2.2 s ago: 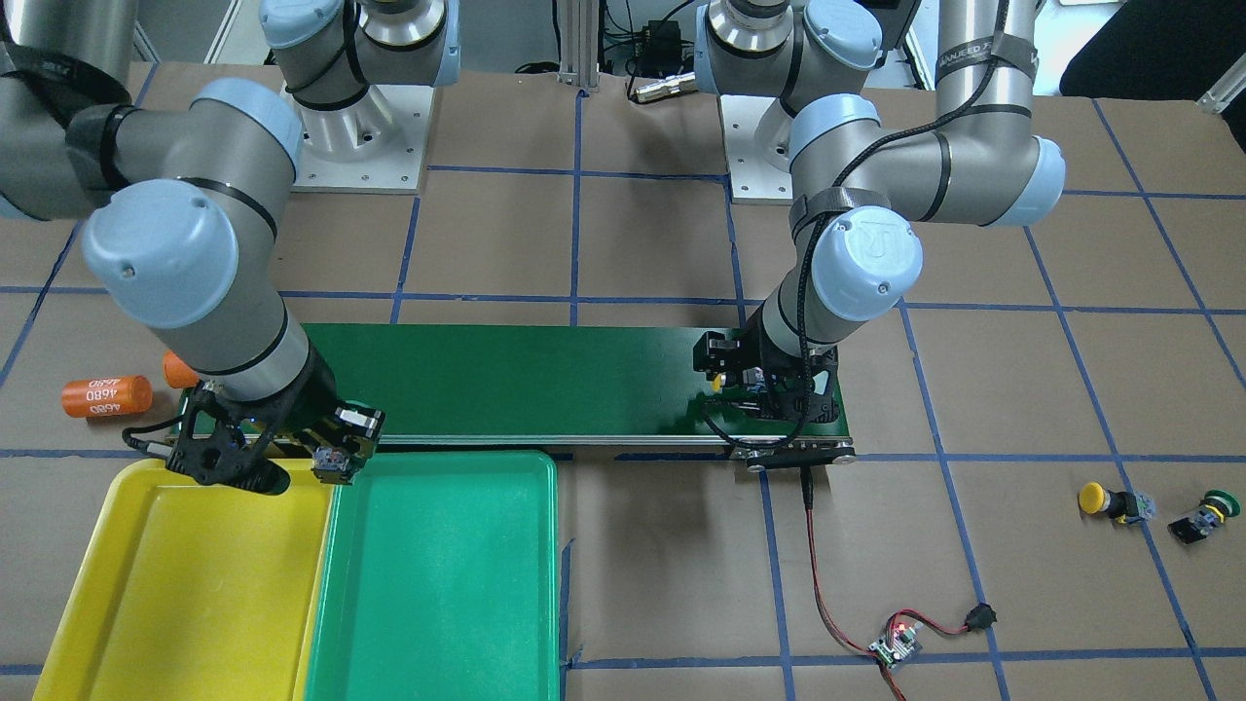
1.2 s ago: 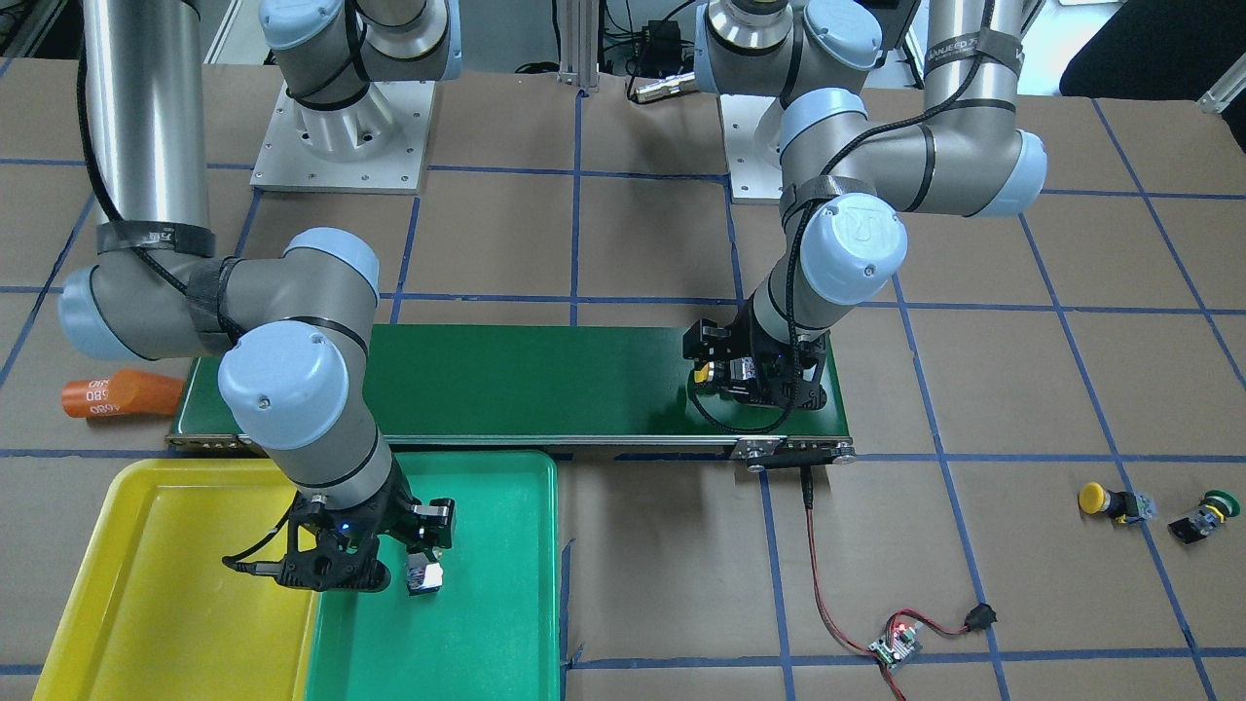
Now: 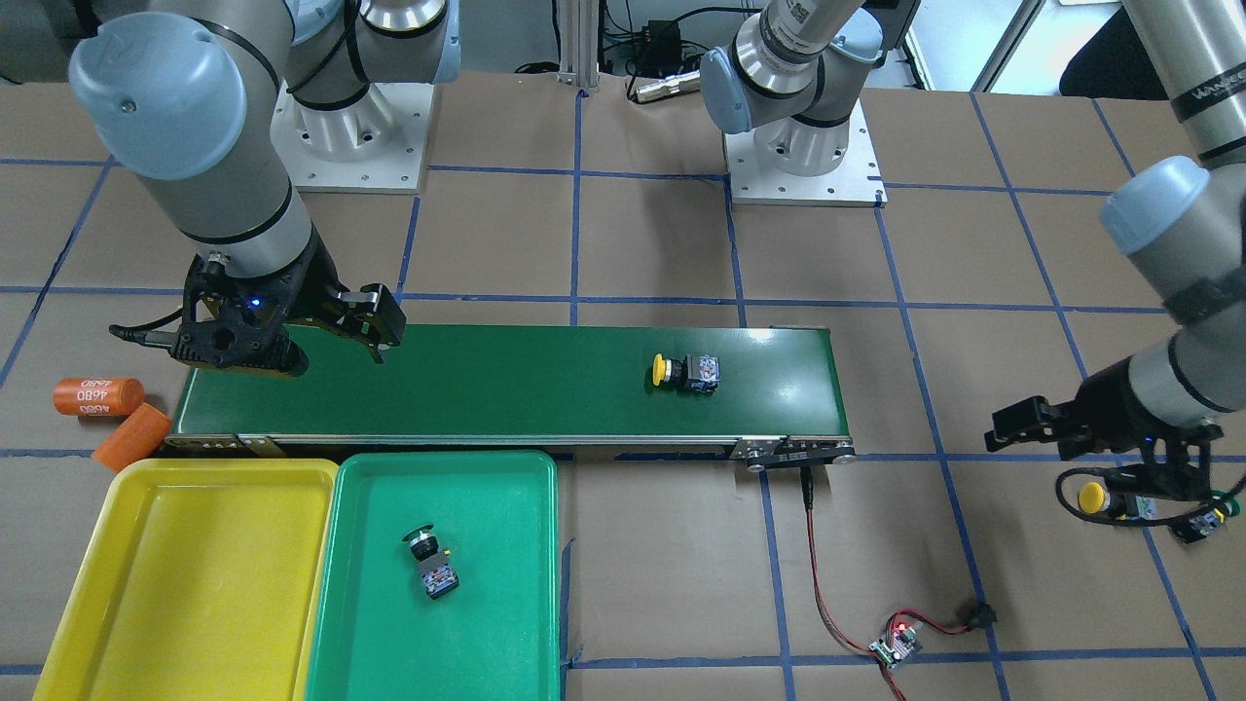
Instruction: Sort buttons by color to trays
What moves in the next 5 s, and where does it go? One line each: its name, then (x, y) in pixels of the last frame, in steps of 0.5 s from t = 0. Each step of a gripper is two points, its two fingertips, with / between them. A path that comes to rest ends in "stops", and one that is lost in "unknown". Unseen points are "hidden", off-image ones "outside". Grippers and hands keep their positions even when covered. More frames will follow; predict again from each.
yellow push button: (685, 372) (669, 372) (654, 372) (638, 372) (623, 372) (606, 372) (589, 372) (574, 372) (558, 372) (542, 372) (527, 371)
yellow push button: (1116, 502) (1116, 502) (1116, 502) (1116, 502) (1116, 502) (1116, 502) (1053, 467) (971, 420) (879, 386) (793, 367) (776, 374)
robot's left gripper: (1033, 445)/(966, 437) (1114, 497)/(1050, 486) (1132, 515)/(1072, 505) (1151, 510)/(1087, 500) (1153, 506)/(1091, 497) (1143, 510)/(1083, 500) (1126, 506)/(1077, 497) (1046, 453)/(995, 446) (897, 385)/(844, 387) (817, 365)/(765, 370) (793, 384)/(740, 385)
robot's right gripper: (378, 357)/(288, 348) (374, 354)/(283, 343) (375, 352)/(284, 342) (377, 352)/(287, 341) (375, 356)/(288, 341) (373, 370)/(303, 327) (386, 382)/(339, 323) (445, 390)/(416, 326) (475, 384)/(453, 320) (507, 395)/(489, 333) (512, 391)/(496, 329)

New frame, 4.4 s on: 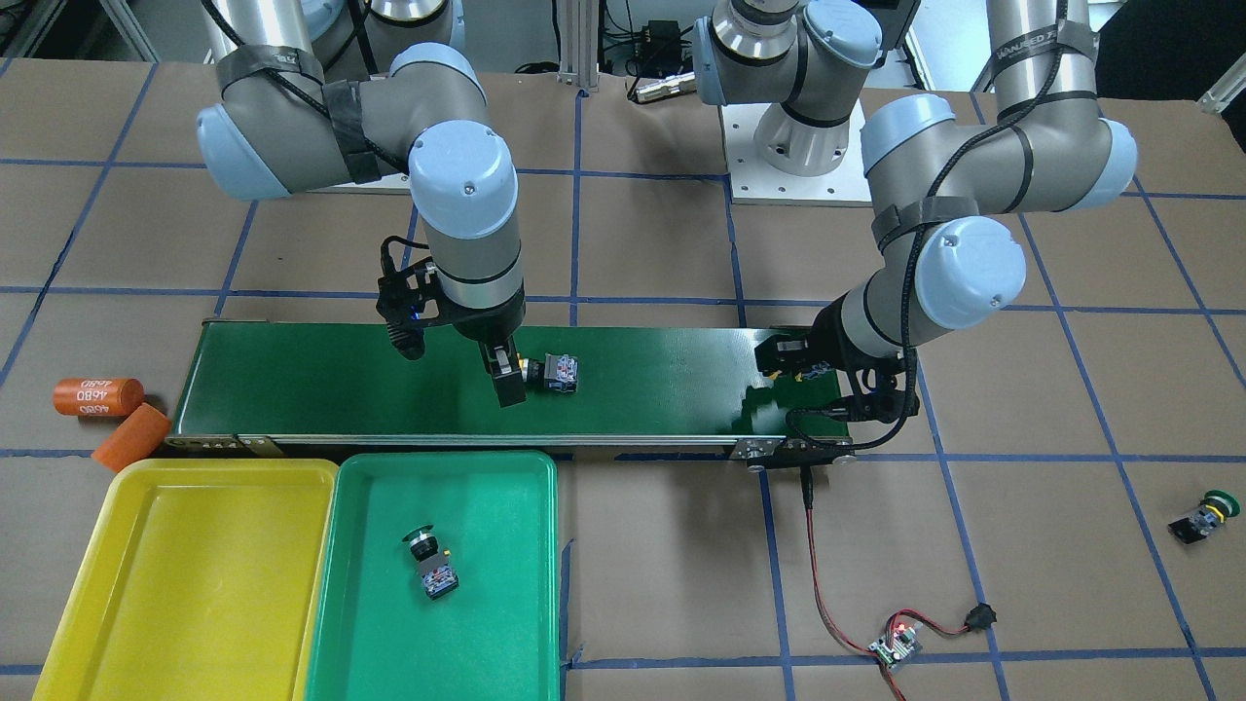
yellow push button: (545, 372) (530, 371) (514, 371) (486, 374) (418, 392) (350, 410) (268, 454) (170, 527) (171, 552) (193, 567) (195, 569)
yellow push button: (796, 366) (779, 373) (762, 380) (746, 385) (731, 385) (716, 384) (701, 383) (686, 382) (671, 382) (656, 382) (639, 382)
green push button with yellow stripe: (1205, 516) (1205, 516) (1205, 516) (1205, 516) (1205, 516) (1205, 516) (1205, 516) (1205, 516) (1205, 516) (1205, 516) (1131, 481)
robot's left gripper: (826, 363)/(774, 368) (794, 382)/(742, 384) (802, 383)/(740, 385) (828, 380)/(760, 382) (928, 397)/(861, 399) (1127, 418)/(1061, 420) (1221, 471)/(1153, 468) outside/(1192, 506) outside/(1185, 505) (1238, 533)/(1174, 498) (1185, 507)/(1162, 493)
robot's right gripper: (504, 395)/(485, 333) (512, 391)/(496, 329) (513, 393)/(497, 331) (509, 394)/(494, 341) (488, 390)/(477, 359) (412, 408)/(398, 378) (222, 460)/(198, 433) (164, 533)/(132, 513) (188, 561)/(152, 551) (193, 526)/(119, 514) (193, 403)/(101, 387)

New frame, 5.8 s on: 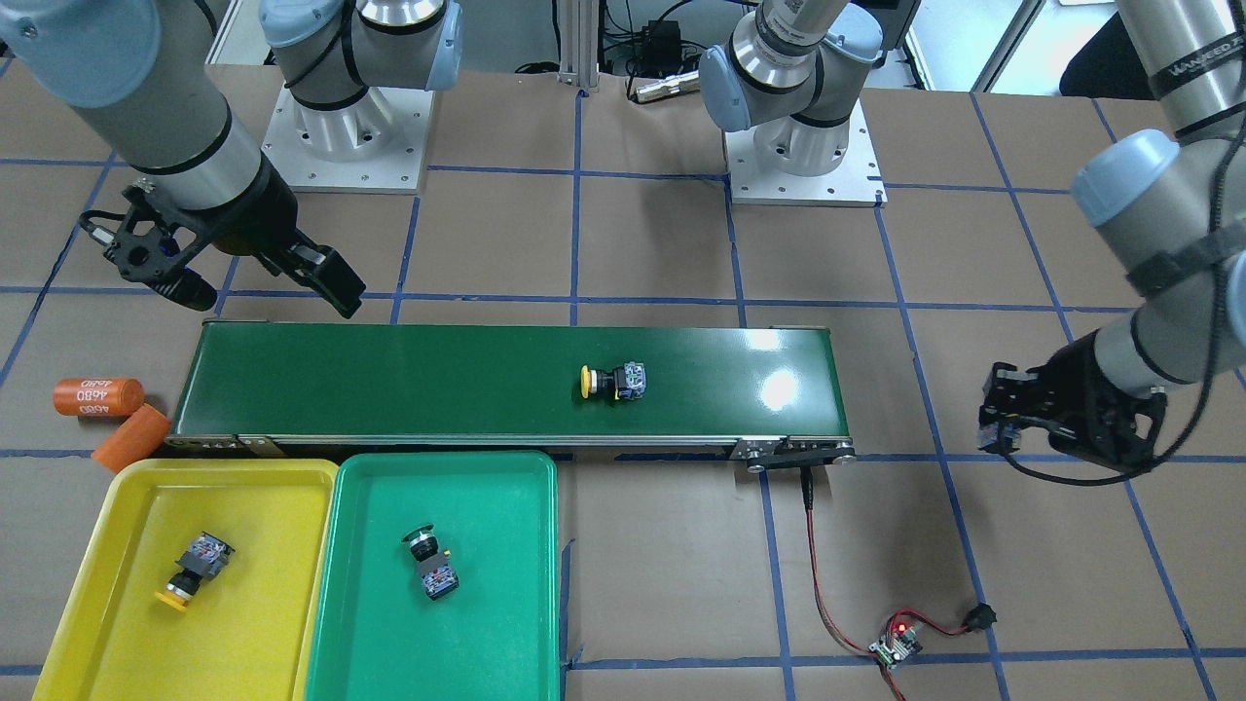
yellow push button: (613, 382) (597, 382) (581, 382) (565, 382) (549, 382) (533, 382) (518, 382) (502, 382) (481, 388) (461, 397) (387, 457)
green push button with yellow stripe: (1001, 419) (861, 396) (818, 387) (785, 380) (755, 374) (739, 372) (723, 371) (706, 370) (685, 368) (671, 368) (654, 368)
robot's left gripper: (1026, 434)/(1002, 425) (885, 398)/(860, 395) (801, 383)/(777, 383) (777, 372)/(753, 371) (791, 384)/(740, 382) (816, 379)/(743, 376) (828, 350)/(749, 348) (841, 302)/(750, 304) (853, 275)/(758, 278) (879, 274)/(783, 280) (883, 271)/(787, 279)
robot's right gripper: (346, 312)/(280, 274) (372, 320)/(317, 271) (375, 357)/(329, 303) (404, 359)/(367, 300) (463, 391)/(432, 331) (508, 418)/(481, 358) (524, 416)/(499, 357) (512, 413)/(490, 355) (483, 406)/(474, 379) (473, 416)/(461, 388) (333, 472)/(311, 450)

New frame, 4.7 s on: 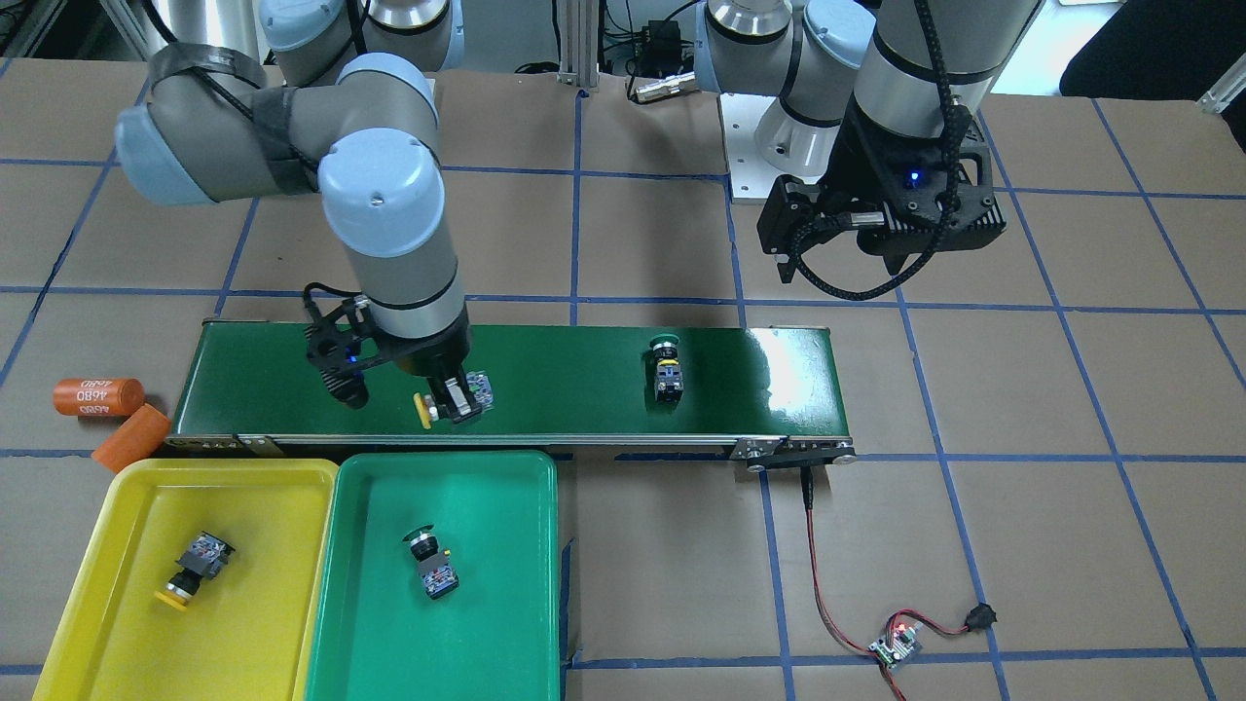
yellow push button: (454, 401) (347, 491) (246, 576) (235, 602) (228, 617) stops
green push button with yellow stripe: (666, 368) (647, 368) (628, 368) (611, 368) (594, 368) (577, 368) (559, 368) (543, 368) (527, 368) (511, 367) (496, 366)
robot's right gripper: (436, 431)/(421, 405) (294, 505)/(268, 485) (273, 588)/(243, 576) (234, 596)/(174, 574) (210, 514)/(130, 485) (238, 375)/(151, 349) (312, 344)/(226, 326) (347, 338)/(262, 324) (424, 363)/(341, 361) (488, 386)/(411, 392) (513, 390)/(439, 398)

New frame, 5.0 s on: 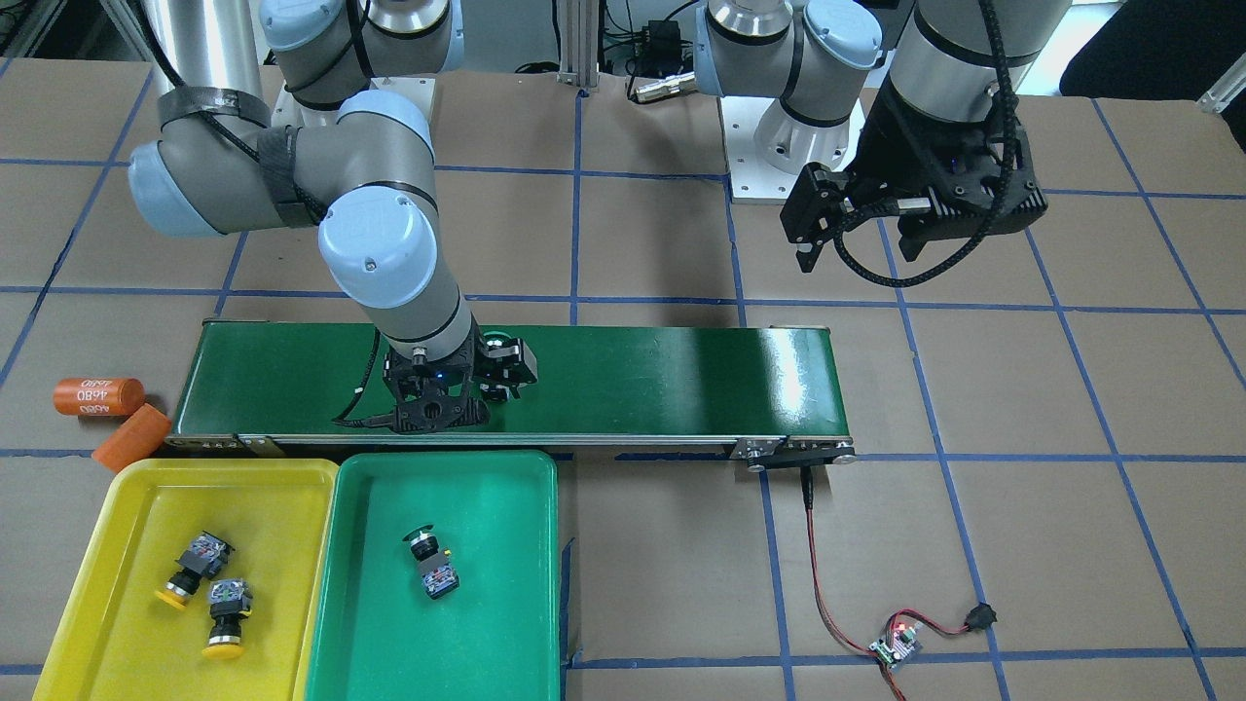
green push button with yellow stripe: (496, 366) hidden hidden hidden hidden hidden hidden (378, 588) stops
robot's left gripper: (898, 260)/(805, 270) (897, 259)/(804, 270) (898, 262)/(806, 273) (916, 271)/(824, 283) (921, 273)/(830, 286) (922, 269)/(830, 283) (920, 276)/(829, 290) stops
robot's right gripper: (512, 390)/(438, 398) (507, 387)/(454, 392) (486, 376)/(460, 378) (469, 394)/(442, 395) (412, 499)/(382, 501) (365, 575)/(334, 577) (385, 586)/(339, 590) (389, 541)/(300, 547) (372, 403)/(278, 407) (366, 282)/(268, 283) (376, 231)/(281, 232)

